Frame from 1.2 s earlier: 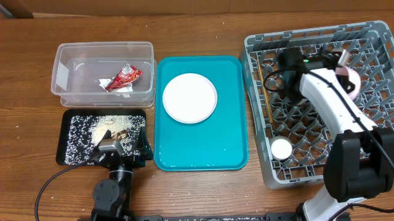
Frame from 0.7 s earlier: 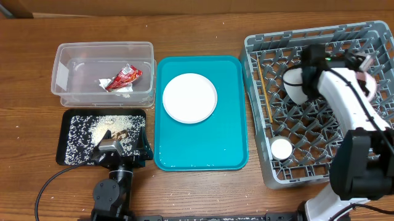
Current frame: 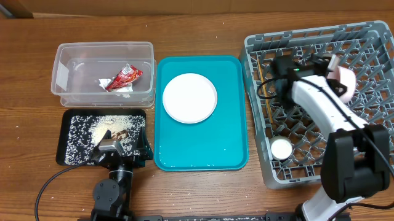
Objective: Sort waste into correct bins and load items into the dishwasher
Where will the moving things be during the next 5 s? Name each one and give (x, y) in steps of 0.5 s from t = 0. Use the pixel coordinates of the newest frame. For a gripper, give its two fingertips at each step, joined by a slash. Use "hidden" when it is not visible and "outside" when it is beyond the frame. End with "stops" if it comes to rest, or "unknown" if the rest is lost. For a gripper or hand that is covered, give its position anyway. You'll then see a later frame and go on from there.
pink bowl: (342, 84) (318, 82) stops
pinkish-white round plate: (190, 98) (190, 98) (190, 98) (251, 81) (312, 63) (374, 45) (357, 63) (342, 69) (330, 69) stops
robot's right gripper: (346, 91)/(347, 91) (304, 82)/(319, 82) (204, 90)/(222, 89) (217, 108)/(218, 108) (277, 61)/(277, 61) (393, 73)/(393, 73) (377, 80)/(377, 80) (348, 70)/(371, 74) (297, 56)/(329, 60) (215, 100)/(249, 84) (252, 98)/(292, 81)

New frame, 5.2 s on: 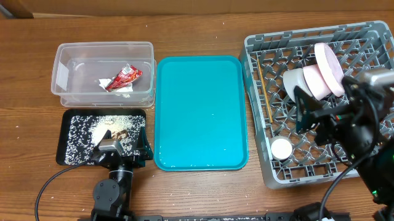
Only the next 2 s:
robot's right gripper: (294, 88)/(340, 78) (291, 121)/(329, 114) (280, 126)/(312, 120) (277, 127)/(309, 121) (277, 127)/(309, 121)

